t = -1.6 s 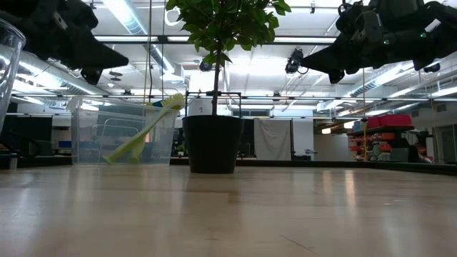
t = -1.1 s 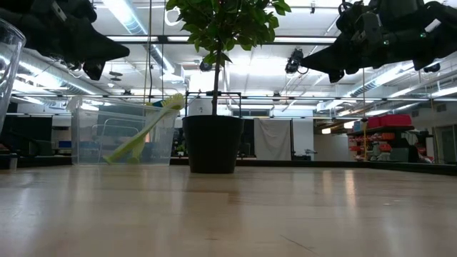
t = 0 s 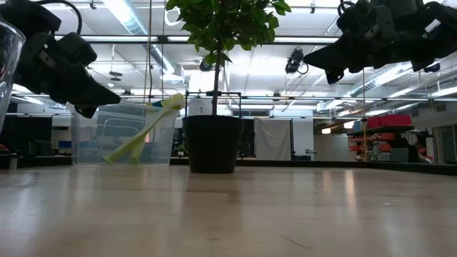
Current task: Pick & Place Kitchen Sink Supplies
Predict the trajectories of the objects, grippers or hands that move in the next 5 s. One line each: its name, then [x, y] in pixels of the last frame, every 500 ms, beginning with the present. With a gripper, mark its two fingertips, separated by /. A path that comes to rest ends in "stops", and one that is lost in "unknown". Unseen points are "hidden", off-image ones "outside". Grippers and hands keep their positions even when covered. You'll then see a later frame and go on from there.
robot's left gripper: [118, 101]/[118, 101] [110, 103]/[110, 103] [111, 102]/[111, 102] [111, 88]/[110, 87] [111, 70]/[111, 70] [110, 58]/[109, 58] stops
robot's right gripper: [305, 60]/[304, 61] [305, 60]/[304, 61] [305, 60]/[304, 61] [305, 60]/[304, 61] [305, 60]/[304, 61] [305, 60]/[304, 61] [305, 60]/[304, 60] [305, 60]/[304, 60] [305, 59]/[304, 60] [308, 57]/[308, 57] [324, 66]/[323, 67]

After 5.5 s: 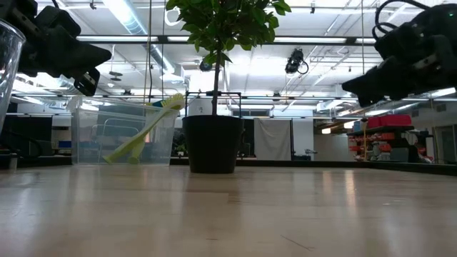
robot's right gripper: [344, 84]/[343, 85] [349, 65]/[348, 65] [364, 81]/[363, 81] [375, 62]/[374, 62] [382, 47]/[381, 47] stops

